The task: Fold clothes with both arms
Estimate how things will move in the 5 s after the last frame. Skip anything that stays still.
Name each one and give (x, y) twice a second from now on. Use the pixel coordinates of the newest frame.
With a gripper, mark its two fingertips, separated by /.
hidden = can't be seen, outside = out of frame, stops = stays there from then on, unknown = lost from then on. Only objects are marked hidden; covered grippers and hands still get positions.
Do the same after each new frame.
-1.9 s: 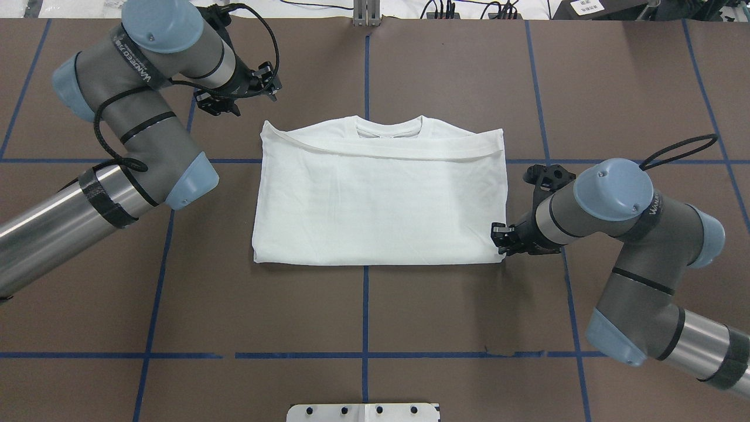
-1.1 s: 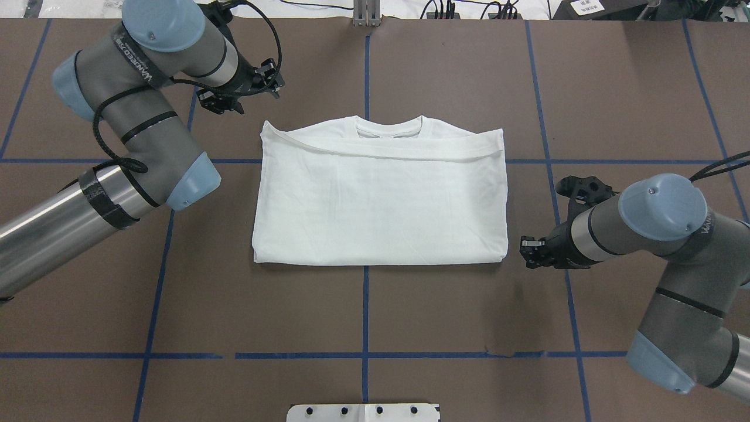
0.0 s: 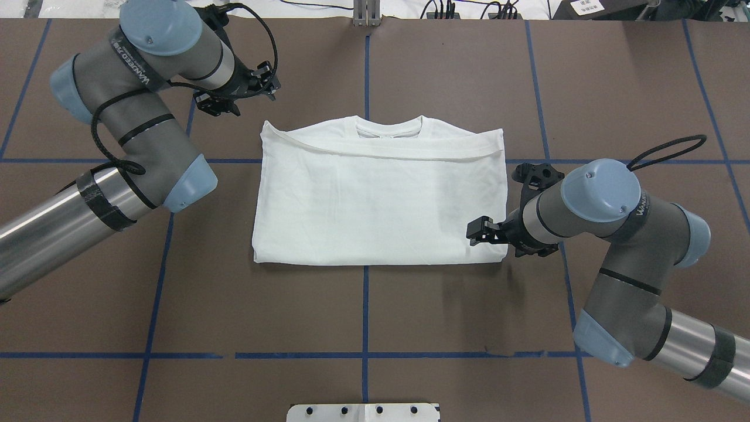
white T-shirt: (380, 195) (380, 195) (380, 195) (380, 195) (380, 195) (380, 195) (380, 195) (385, 195) (421, 217) (479, 255) (512, 300)
robot's right gripper: (473, 241)/(514, 251) (475, 243)/(505, 250) (511, 237)/(512, 237) (512, 242)/(516, 243) (480, 242)/(518, 252) (478, 244)/(517, 253) (484, 246)/(504, 251) (495, 244)/(497, 244) (544, 246)/(547, 247) (604, 315)/(607, 316) outside

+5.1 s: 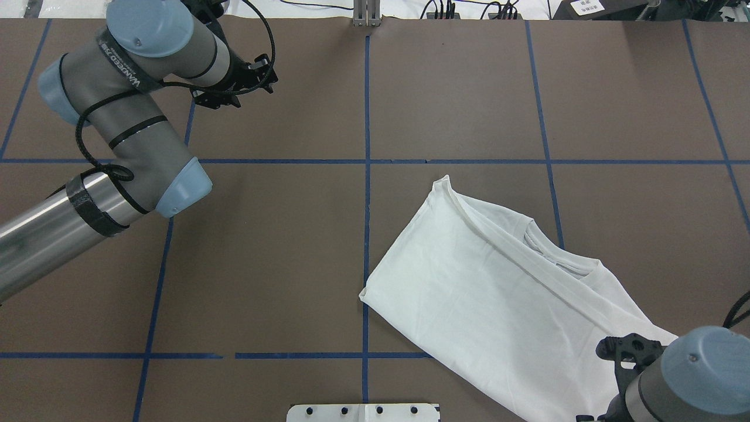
white T-shirt: (516, 308) (516, 308) (516, 308) (516, 308) (516, 308) (516, 308) (516, 308) (516, 308) (517, 308) (460, 278) (407, 238)
robot's left gripper: (239, 102)/(269, 89) (246, 108)/(277, 95) (292, 180)/(331, 165) (335, 256)/(376, 236) (341, 275)/(380, 257) (348, 286)/(387, 270) (354, 299)/(392, 283) (368, 299)/(385, 291) (379, 298)/(382, 297) (336, 227)/(338, 226) (287, 154)/(289, 153)
robot's right gripper: outside (541, 420)/outside (517, 288)/(565, 310) (526, 223)/(572, 246) (525, 219)/(571, 242) (525, 219)/(571, 242) (526, 219)/(572, 242) (526, 219)/(572, 242) (527, 219)/(573, 242) (522, 213)/(568, 236) (506, 201)/(551, 224)

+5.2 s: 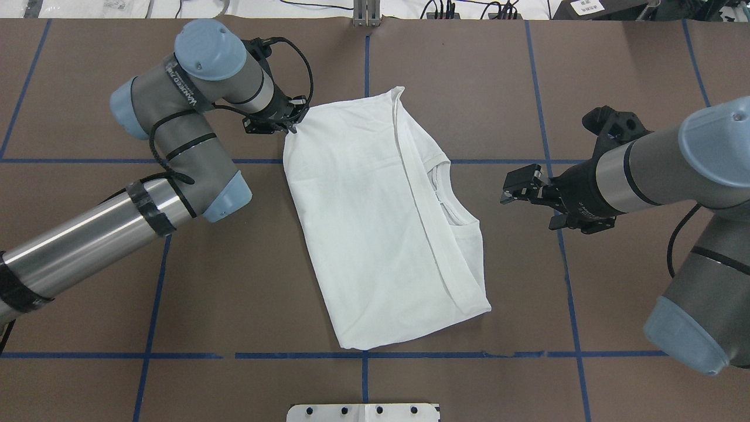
white T-shirt: (383, 219) (367, 185) (365, 180) stops
robot's left gripper: (290, 130)/(292, 129) (299, 85)/(301, 85) (320, 68)/(322, 68) (309, 63)/(328, 56) (287, 63)/(324, 50) (246, 108)/(283, 95) (212, 143)/(251, 131) (209, 153)/(250, 141) (216, 162)/(257, 151) (223, 170)/(264, 159) (229, 175)/(270, 164)
robot's right gripper: (504, 199)/(548, 222) (502, 196)/(546, 219) (505, 190)/(549, 214) (504, 186)/(548, 210) (489, 181)/(533, 202) (456, 185)/(504, 197) (403, 202)/(448, 207) (388, 234)/(432, 234) (398, 253)/(441, 248) (403, 256)/(446, 250) (423, 260)/(466, 252)

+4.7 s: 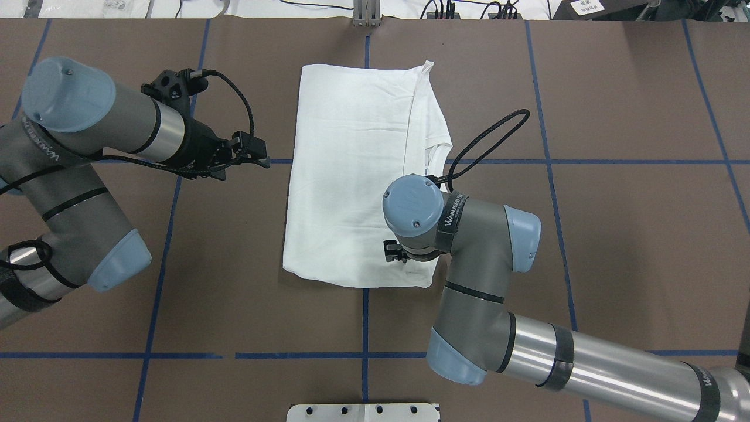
robot's left gripper: (226, 173)/(267, 163) (232, 176)/(273, 166) (242, 183)/(283, 171) (250, 201)/(291, 188) (281, 258)/(321, 242) (282, 269)/(321, 252) (280, 270)/(318, 254) (298, 264)/(305, 261) stops
robot's right gripper: (407, 257)/(450, 251) (436, 261)/(479, 252) (469, 261)/(513, 250) (456, 244)/(503, 233) (443, 238)/(492, 231) (440, 235)/(489, 229) (441, 233)/(490, 227) (443, 232)/(492, 226) (441, 233)/(490, 230) (416, 243)/(463, 262) (411, 255)/(449, 284)

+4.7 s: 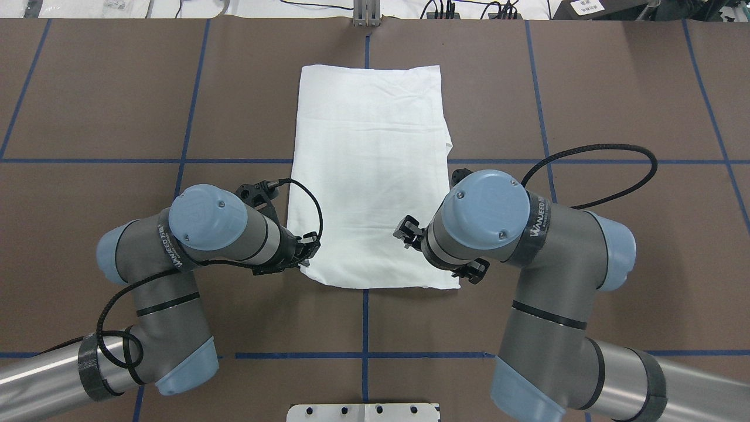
white T-shirt: (370, 178) (370, 178) (370, 178) (370, 178) (370, 178) (370, 178) (370, 179) (370, 194) (368, 230) (367, 265) (364, 261)
robot's left gripper: (302, 262)/(305, 261) (304, 262)/(307, 261) (305, 262)/(308, 261) (306, 262)/(309, 260) (305, 262)/(308, 260) (305, 262)/(308, 260) (305, 262)/(309, 261) (307, 262)/(310, 261) (312, 293)/(316, 291) (307, 358)/(311, 356) (299, 354)/(303, 352)
robot's right gripper: (411, 245)/(454, 270) (413, 260)/(450, 288) (416, 265)/(452, 293) (416, 270)/(452, 297) (408, 270)/(443, 297) (411, 272)/(439, 293) (422, 278)/(429, 283) (425, 277)/(427, 279) (430, 300)/(432, 302) (436, 359)/(438, 360) (421, 322)/(423, 323)

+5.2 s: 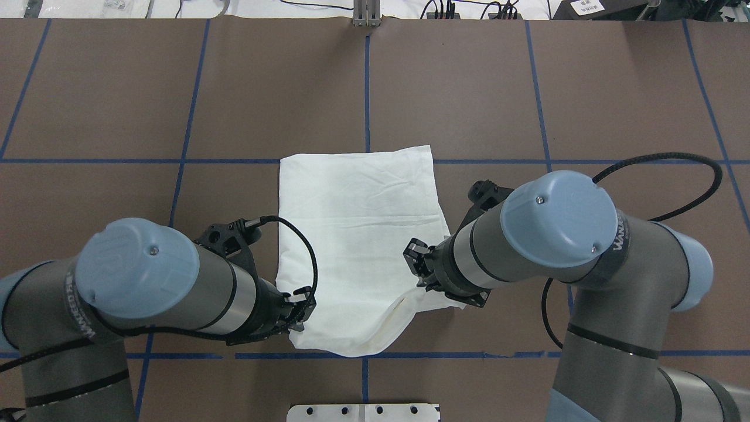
white T-shirt: (363, 249) (364, 231) (362, 219) (356, 213) (354, 208) stops
robot's left gripper: (295, 324)/(299, 322) (287, 250)/(291, 248) (288, 214)/(292, 212) (288, 192)/(291, 190) (287, 172)/(290, 170) (273, 165)/(301, 147) (257, 157)/(296, 133) (238, 146)/(279, 125) stops
robot's right gripper: (422, 283)/(424, 284) (417, 214)/(419, 215) (416, 185)/(418, 186) (404, 176)/(405, 177) (407, 169)/(408, 170) (395, 153)/(420, 173) (389, 146)/(426, 175) (388, 147)/(424, 170) (384, 151)/(418, 173) (388, 164)/(407, 176) (396, 171)/(397, 172)

